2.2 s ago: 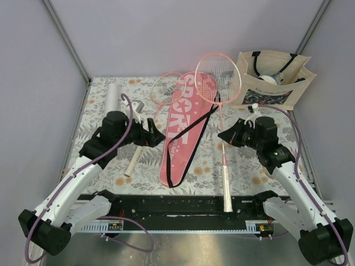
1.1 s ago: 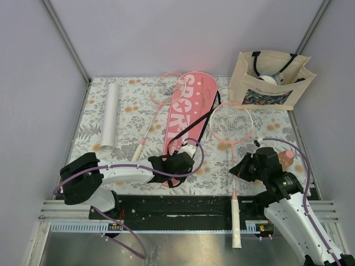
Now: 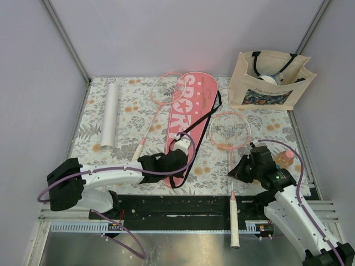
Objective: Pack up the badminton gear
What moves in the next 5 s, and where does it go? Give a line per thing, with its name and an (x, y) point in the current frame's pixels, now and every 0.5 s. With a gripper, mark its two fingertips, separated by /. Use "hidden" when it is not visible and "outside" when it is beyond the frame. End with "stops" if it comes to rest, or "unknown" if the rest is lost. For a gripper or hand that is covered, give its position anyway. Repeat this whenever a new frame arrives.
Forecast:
pink badminton racket: (231, 177) (231, 176) (231, 176) (229, 176) (224, 174) (215, 169) (205, 156) (197, 145) (197, 144) hidden (195, 145)
pink racket cover: (189, 123) (189, 123) (189, 123) (190, 123) (191, 125) (192, 127) (192, 131) (192, 134) (191, 134) (188, 134) (185, 134)
robot's left gripper: (183, 167)/(185, 168) (182, 169)/(190, 173) (186, 170)/(186, 170) (187, 167)/(187, 167) (187, 169)/(187, 169) (188, 171)/(188, 171) (190, 177)/(190, 177) (192, 180)/(192, 180) (193, 180)/(193, 180) (189, 180)/(192, 181) (181, 165)/(192, 168)
robot's right gripper: (229, 175)/(229, 175) (228, 174)/(228, 174) (228, 174)/(228, 174) (227, 174)/(227, 174) (221, 173)/(221, 173) (213, 167)/(213, 167) (202, 153)/(202, 153) (194, 141)/(194, 141) (190, 137)/(190, 137) (187, 135)/(190, 138) (196, 137)/(200, 140)

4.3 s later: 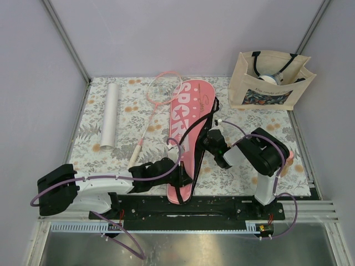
robot's left gripper: (192, 181)/(192, 181) (184, 170)/(194, 173) (174, 165)/(185, 168) (170, 173)/(180, 177) (176, 176)/(176, 176) (184, 176)/(184, 176) (187, 176)/(187, 176) (185, 174)/(185, 174) (186, 173)/(186, 173) (181, 173)/(187, 174) (179, 165)/(190, 168)
robot's right gripper: (187, 136)/(188, 137) (193, 137)/(199, 141) (196, 144)/(201, 147) (201, 163)/(207, 166) (200, 171)/(206, 173) (196, 169)/(198, 170) (187, 167)/(188, 168) (182, 165)/(183, 167) (179, 164)/(181, 165) (184, 161)/(186, 164) (197, 160)/(201, 164)

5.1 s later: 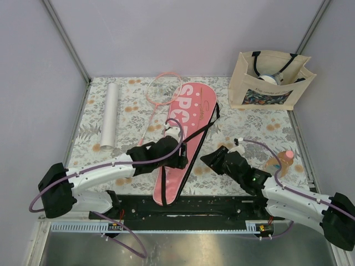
pink badminton racket: (151, 122) (151, 122) (151, 122) (152, 124) (156, 126) (162, 127) (167, 129) (168, 129) (173, 126) (180, 120) (201, 139)
robot's left gripper: (175, 157)/(186, 160) (137, 142)/(149, 142) (134, 150)/(145, 149) (137, 153)/(146, 152) (143, 161)/(147, 160) (154, 161)/(158, 160) (159, 162)/(163, 161) (159, 163)/(163, 162) (159, 162)/(163, 161) (154, 156)/(165, 155) (163, 165)/(174, 169)
robot's right gripper: (201, 157)/(206, 161) (200, 158)/(205, 160) (201, 157)/(206, 159) (203, 160)/(208, 162) (203, 162)/(208, 163) (190, 155)/(195, 157) (167, 143)/(173, 145) (162, 142)/(168, 146) (162, 143)/(162, 143) (172, 139)/(172, 140) (202, 163)/(202, 164)

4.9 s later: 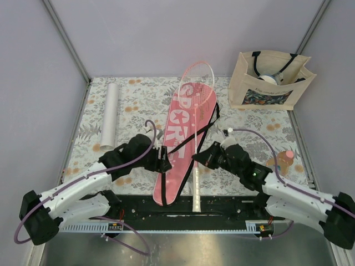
pink badminton racket: (196, 135) (218, 151) (223, 157) (226, 159) (227, 159) (227, 160) (226, 161) (226, 161) (226, 161) (228, 160) (230, 162)
robot's left gripper: (160, 163)/(171, 166) (172, 170)/(183, 178) (182, 169)/(186, 172) (179, 162)/(181, 163) (177, 170)/(186, 176) (179, 169)/(179, 169) (175, 161)/(183, 165) (170, 171)/(181, 178) (172, 172)/(172, 172) (175, 164)/(175, 164) (176, 160)/(176, 160)
robot's right gripper: (194, 156)/(194, 156) (216, 173)/(216, 173) (221, 178)/(221, 178) (224, 178)/(224, 178) (225, 178)/(225, 178) (224, 179)/(224, 179) (223, 179)/(223, 179) (223, 178)/(223, 178) (223, 178)/(223, 178) (227, 175)/(228, 175) (232, 177)/(232, 177)

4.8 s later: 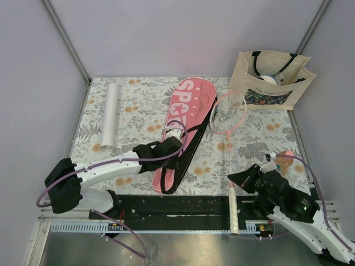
pink badminton racket: (230, 161) (230, 165) (225, 167) (213, 165) (206, 160) (196, 151) (191, 142) hidden (191, 142) (189, 142) (187, 143)
robot's left gripper: (176, 162)/(176, 162) (177, 152)/(177, 152) (180, 150)/(180, 150) (182, 153)/(182, 153) (183, 158)/(183, 158) (183, 163)/(183, 163) (183, 166)/(183, 166) (184, 166)/(184, 166) (183, 169)/(185, 169) (181, 171)/(185, 171) (170, 175)/(179, 178)
robot's right gripper: (229, 176)/(229, 176) (234, 180)/(234, 180) (224, 178)/(224, 178) (211, 178)/(211, 178) (204, 174)/(204, 175) (190, 164)/(190, 164) (187, 155)/(187, 155) (183, 148)/(183, 148) (184, 150)/(188, 153) (188, 155)/(191, 157) (184, 153)/(185, 154)

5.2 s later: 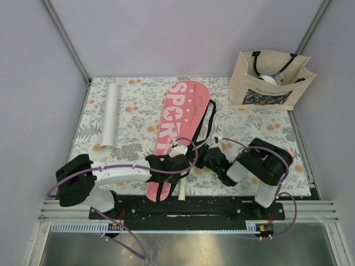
robot's left gripper: (169, 174)/(174, 176) (176, 175)/(176, 175) (183, 179)/(183, 179) (184, 179)/(186, 179) (183, 179)/(188, 181) (173, 161)/(184, 163) (156, 166)/(168, 166) (157, 168)/(168, 168) stops
robot's right gripper: (184, 153)/(185, 154) (184, 152)/(185, 154) (178, 147)/(180, 150) (181, 149)/(189, 155) (191, 149)/(200, 154) (190, 148)/(200, 152) (199, 148)/(201, 150) (195, 149)/(201, 151) (181, 158)/(189, 161) (181, 158)/(182, 159) (202, 163)/(202, 163)

